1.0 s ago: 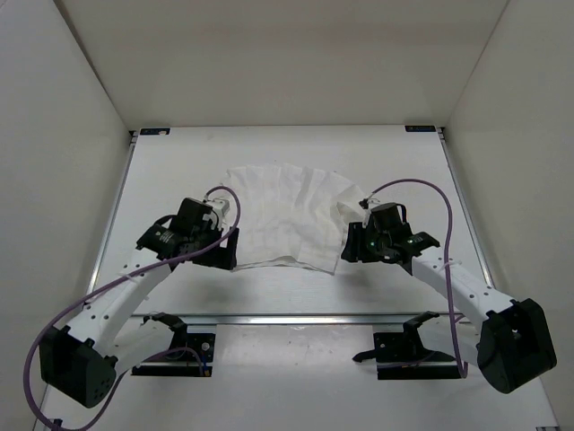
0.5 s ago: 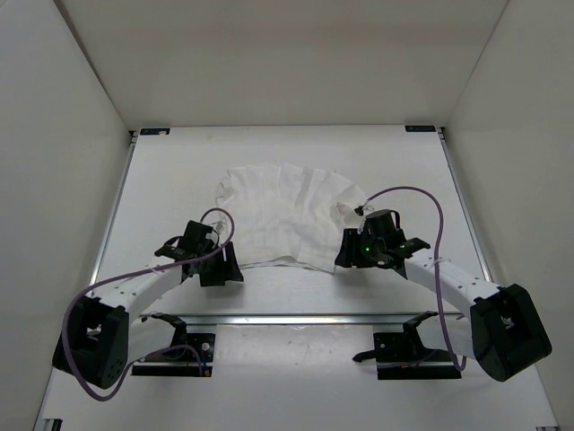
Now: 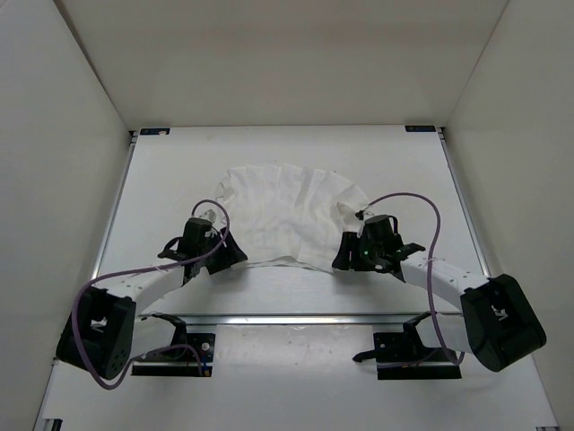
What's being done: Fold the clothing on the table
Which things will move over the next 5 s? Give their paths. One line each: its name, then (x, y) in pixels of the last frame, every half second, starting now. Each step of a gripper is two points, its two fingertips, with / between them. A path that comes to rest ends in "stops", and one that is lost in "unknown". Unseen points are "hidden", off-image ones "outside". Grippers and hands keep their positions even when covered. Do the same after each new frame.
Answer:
white pleated skirt: (289, 215) (290, 214) (289, 216) (284, 203) (282, 140) (289, 197) (295, 242) (298, 247) (294, 238) stops
left gripper: (230, 267)/(248, 259) (237, 240)/(240, 238) (232, 182)/(234, 179) (232, 165)/(234, 162) (233, 186)/(235, 184) (235, 235)/(237, 233) (238, 268)/(239, 266) (241, 248)/(243, 245) (234, 218)/(245, 208) (224, 247)/(240, 238) (223, 269)/(239, 261)
right gripper: (346, 270)/(332, 267) (334, 245)/(332, 243) (344, 190)/(342, 187) (346, 161)/(344, 158) (344, 171)/(342, 169) (347, 232)/(345, 230) (349, 273)/(348, 270) (352, 247)/(350, 244) (357, 209)/(349, 202) (368, 242)/(356, 231) (367, 257)/(356, 246)

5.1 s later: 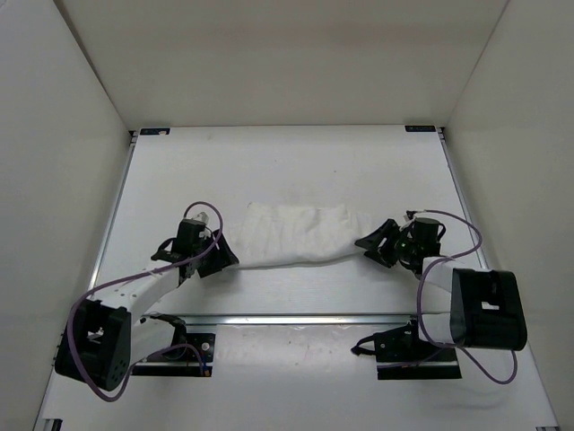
white pleated skirt: (295, 234) (311, 228) (315, 226) (317, 226) (321, 223) (311, 225) (300, 228) (290, 230) (286, 227) stops
left gripper: (223, 269)/(239, 262) (241, 255)/(244, 252) (247, 252)/(250, 250) (249, 252)/(252, 250) (259, 252)/(262, 250) (260, 253)/(263, 250) (260, 253)/(263, 250) (259, 253)/(261, 250) (240, 246)/(243, 243) (224, 233)/(234, 223) (227, 238)/(235, 232)
right gripper: (364, 254)/(354, 243) (374, 238)/(372, 235) (379, 254)/(365, 238) (374, 251)/(370, 244) (376, 219)/(374, 216) (345, 223)/(338, 220) (311, 230)/(299, 227) (280, 235)/(264, 232) (287, 223)/(284, 222) (274, 249)/(271, 246) (310, 209)/(307, 207)

